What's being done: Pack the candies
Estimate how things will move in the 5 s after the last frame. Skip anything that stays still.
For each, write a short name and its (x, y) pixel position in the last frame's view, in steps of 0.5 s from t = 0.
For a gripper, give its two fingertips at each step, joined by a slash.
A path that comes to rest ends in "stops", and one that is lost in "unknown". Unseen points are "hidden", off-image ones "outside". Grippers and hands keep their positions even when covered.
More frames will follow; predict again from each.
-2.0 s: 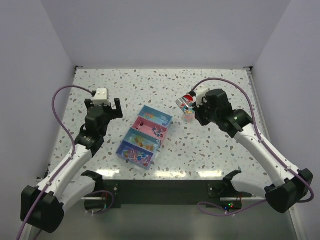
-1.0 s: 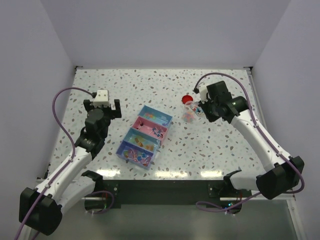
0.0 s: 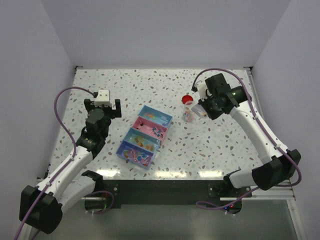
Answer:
metal scoop: (201, 110) (196, 108) (192, 106) (188, 102) (177, 110) (168, 126) (165, 131) (165, 131) (164, 132) (164, 132) (161, 131)
robot's left gripper: (97, 102)/(116, 102) (97, 101)/(116, 102) (97, 102)/(117, 103) (99, 102)/(118, 103) (105, 105)/(123, 107) (121, 114)/(132, 115) (132, 120)/(138, 121) (139, 122)/(139, 122) stops
robot's right gripper: (210, 116)/(212, 115) (210, 114)/(211, 113) (208, 112)/(209, 111) (202, 109)/(204, 107) (185, 116)/(186, 114) (176, 130)/(177, 130) (172, 130)/(173, 130) (166, 126)/(168, 126) (171, 131)/(172, 131) (169, 132)/(171, 132) (167, 132)/(168, 131)

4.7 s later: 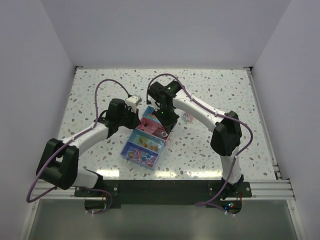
metal scoop: (163, 131) (160, 130) (156, 130) (154, 128) (151, 126) (153, 125) (161, 128) (162, 131) (157, 133) stops
robot's right gripper: (169, 131)/(170, 131) (165, 131)/(166, 130) (165, 138)/(166, 137) (160, 137)/(161, 136) (156, 130)/(157, 130) (156, 123)/(158, 122) (165, 123)/(166, 122) (166, 128)/(167, 128) (151, 127)/(151, 127) (153, 124)/(154, 124) (164, 134)/(168, 129)

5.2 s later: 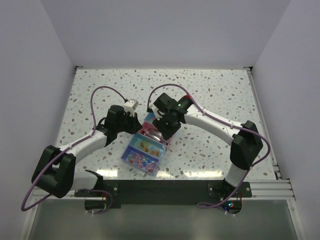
metal scoop: (158, 136) (156, 136) (156, 136) (159, 137) (159, 137) (155, 136) (152, 134) (152, 131) (151, 131) stops
four-compartment candy tray: (151, 143) (151, 143) (151, 143) (151, 143) (150, 143) (149, 143) (148, 142) (146, 140) stops
robot's left gripper: (141, 126)/(142, 126) (141, 126)/(142, 126) (141, 126)/(141, 126) (140, 126)/(141, 126) (140, 126)/(141, 126) (140, 126)/(141, 126) (139, 125)/(140, 125) (137, 123)/(138, 124) (137, 123)/(137, 123) stops
robot's right gripper: (166, 138)/(170, 134) (165, 142)/(168, 138) (166, 142)/(167, 141) (172, 141)/(173, 140) (169, 141)/(170, 140) (163, 141)/(163, 140) (158, 143)/(159, 142) (158, 136)/(159, 136) (156, 138)/(157, 137) (154, 135)/(155, 134) (156, 128)/(156, 128)

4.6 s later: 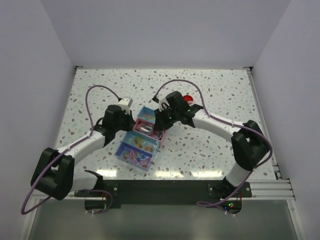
metal scoop: (149, 128) (151, 128) (153, 127) (157, 127) (162, 131) (164, 134) (163, 135) (160, 134) (157, 133) (153, 132) (151, 131)
robot's left gripper: (135, 123)/(135, 123) (135, 124)/(135, 124) (134, 123)/(136, 124) (131, 121)/(138, 123) (135, 126)/(137, 127) (137, 127)/(138, 127) (139, 127)/(140, 127) (139, 127)/(140, 127) (140, 127)/(140, 127) (139, 126)/(140, 127) (136, 125)/(137, 126)
robot's right gripper: (154, 129)/(155, 129) (156, 129)/(157, 128) (161, 129)/(162, 128) (165, 129)/(165, 128) (170, 131)/(171, 130) (170, 131)/(171, 130) (167, 132)/(168, 131) (165, 135)/(167, 134) (158, 136)/(159, 135) (158, 139)/(159, 138) (157, 132)/(158, 132)

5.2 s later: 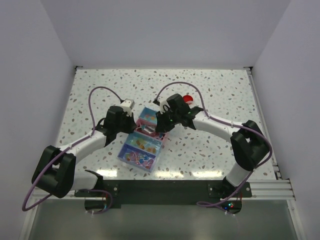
metal scoop: (151, 130) (151, 131) (150, 130) (150, 130) (149, 130) (149, 130) (150, 130) (151, 122) (164, 111) (191, 110) (197, 111)
robot's left gripper: (136, 125)/(136, 126) (136, 126)/(136, 126) (134, 125)/(135, 125) (135, 125)/(136, 125) (135, 125)/(135, 126) (133, 126)/(133, 126) (131, 122)/(133, 123) (121, 110)/(131, 112) (104, 108)/(123, 109) (100, 109)/(119, 109) (99, 109)/(118, 109)
robot's right gripper: (156, 131)/(157, 130) (157, 133)/(158, 132) (156, 132)/(157, 131) (158, 137)/(160, 134) (157, 136)/(158, 135) (157, 135)/(158, 134) (158, 135)/(159, 134) (159, 129)/(160, 128) (172, 118)/(173, 117) (199, 119)/(201, 118) (206, 118)/(207, 117)

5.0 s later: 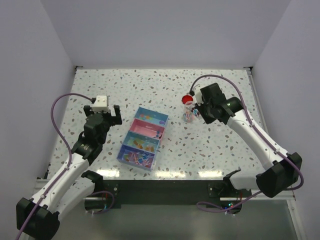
metal scoop: (197, 112) (199, 109) (199, 110) (186, 109) (180, 117) (174, 124) (167, 132) (162, 136) (160, 136) (158, 136) (156, 137)
four-compartment candy tray: (143, 139) (143, 139) (143, 139) (143, 139) (145, 136) (147, 133) (149, 130) stops
robot's left gripper: (99, 109)/(118, 109) (99, 109)/(118, 109) (101, 109)/(119, 110) (112, 119)/(126, 120) (123, 131)/(129, 132) (131, 132)/(131, 132) (136, 122)/(137, 122) (138, 122)/(139, 122) (135, 122)/(139, 124) (135, 127)/(136, 127) (136, 128)/(136, 128)
robot's right gripper: (206, 118)/(207, 117) (209, 116)/(210, 115) (211, 115)/(213, 114) (191, 118)/(192, 117) (179, 134)/(180, 133) (176, 135)/(177, 133) (174, 136)/(175, 134) (174, 140)/(175, 138) (170, 136)/(171, 135) (163, 137)/(164, 135) (167, 142)/(168, 140)

